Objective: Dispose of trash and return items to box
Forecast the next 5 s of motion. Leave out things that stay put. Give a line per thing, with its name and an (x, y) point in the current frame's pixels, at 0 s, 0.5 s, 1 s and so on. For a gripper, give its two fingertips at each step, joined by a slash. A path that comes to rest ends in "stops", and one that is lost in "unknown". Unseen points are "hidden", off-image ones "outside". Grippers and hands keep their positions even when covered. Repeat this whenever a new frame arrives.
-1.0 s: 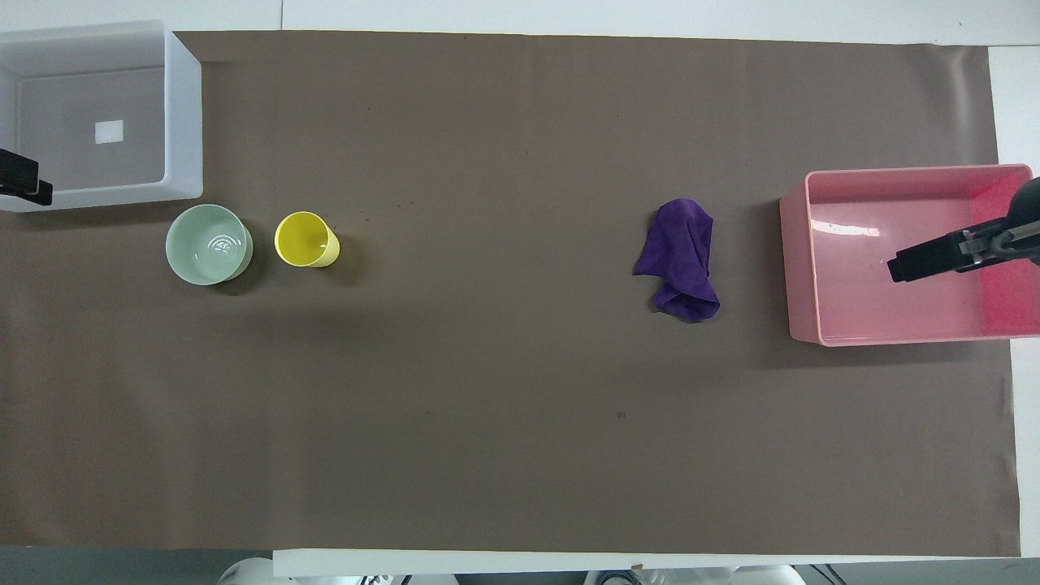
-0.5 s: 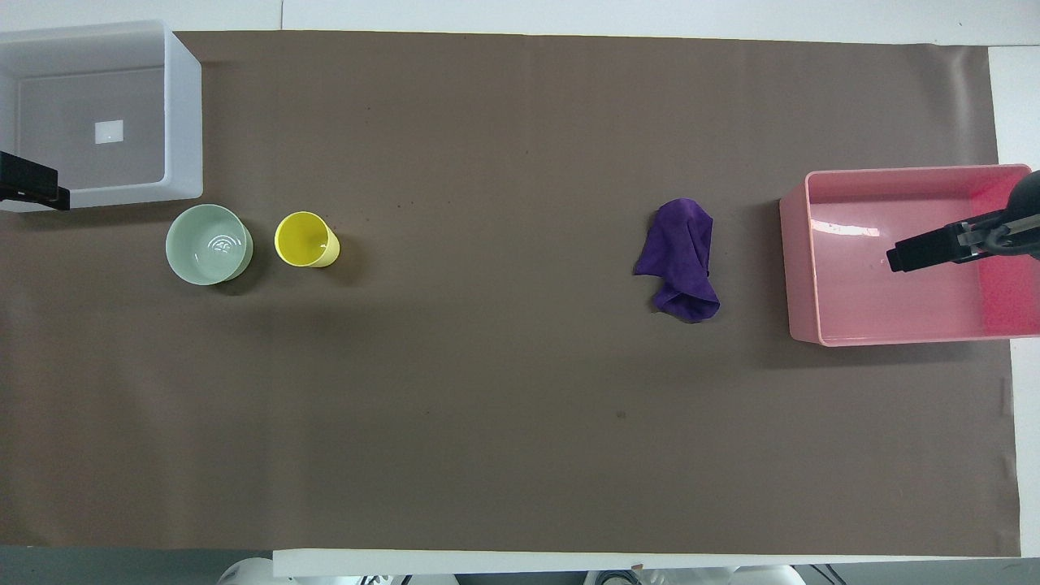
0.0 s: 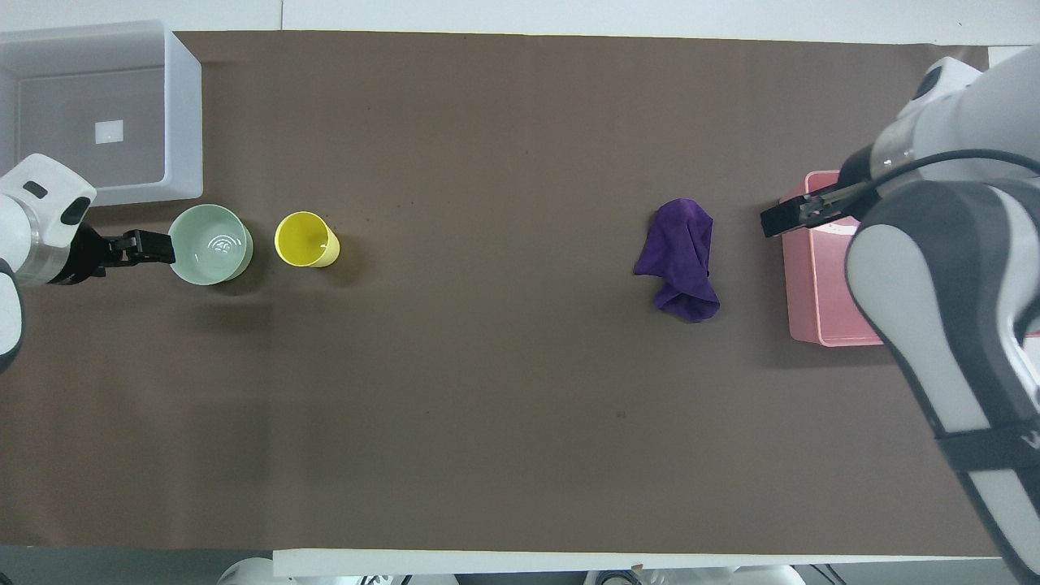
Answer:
pale green bowl: (210, 244) (209, 244) (203, 240) (169, 211) (86, 151) (72, 94) (97, 103) (107, 109) stops
purple cloth: (679, 260) (679, 260) (681, 259) (715, 251) (805, 234) (905, 252) (886, 274) (871, 276) stops
robot's left gripper: (160, 251)/(93, 263) (180, 245)/(121, 261) (181, 236)/(156, 248) (145, 245)/(143, 246) (43, 194)/(40, 195) (32, 99)/(30, 101) (67, 108)/(53, 117) (77, 92)/(20, 118) (160, 142)/(88, 157) (279, 246)/(215, 249) (279, 254)/(258, 257)
robot's right gripper: (840, 209)/(771, 229) (717, 216)/(661, 233) (685, 238)/(655, 247) (680, 232)/(673, 234) (781, 197)/(773, 198) (916, 220)/(908, 221) (914, 251)/(895, 253) (918, 229)/(858, 237) (868, 214)/(801, 221) (944, 229)/(863, 238) (972, 249)/(892, 273)

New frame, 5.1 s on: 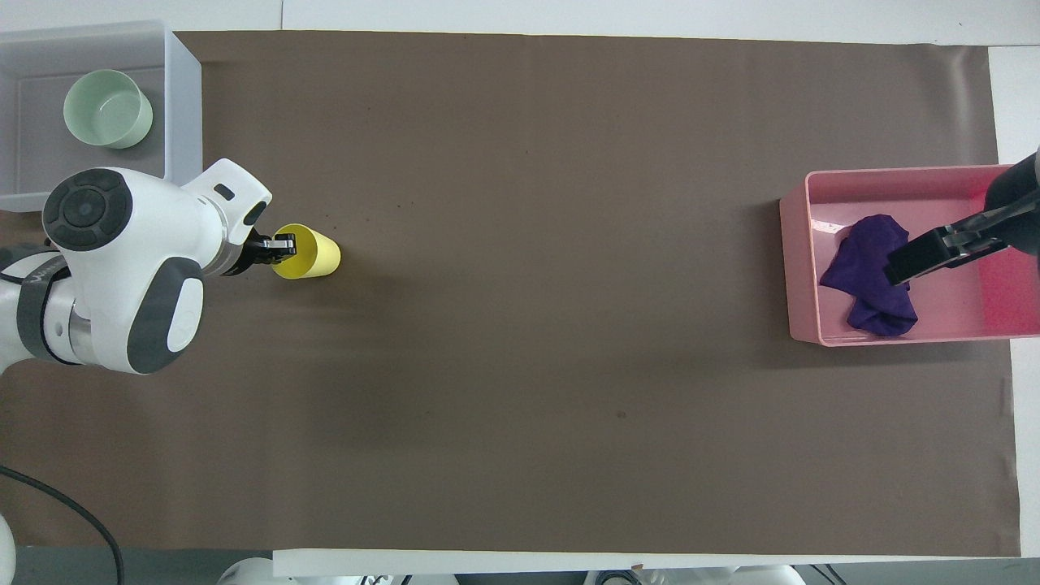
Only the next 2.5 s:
yellow cup: (306, 252) (310, 222) (157, 118) (58, 81) (85, 93) (85, 98)
robot's left gripper: (273, 253)/(265, 254) (278, 226)/(275, 226) (84, 93)/(82, 95) (5, 82)/(3, 84) (46, 93)/(33, 101) (66, 96)/(1, 125)
robot's right gripper: (972, 250)/(892, 275) (980, 254)/(895, 271) (981, 254)/(895, 271) (995, 256)/(908, 271) stops

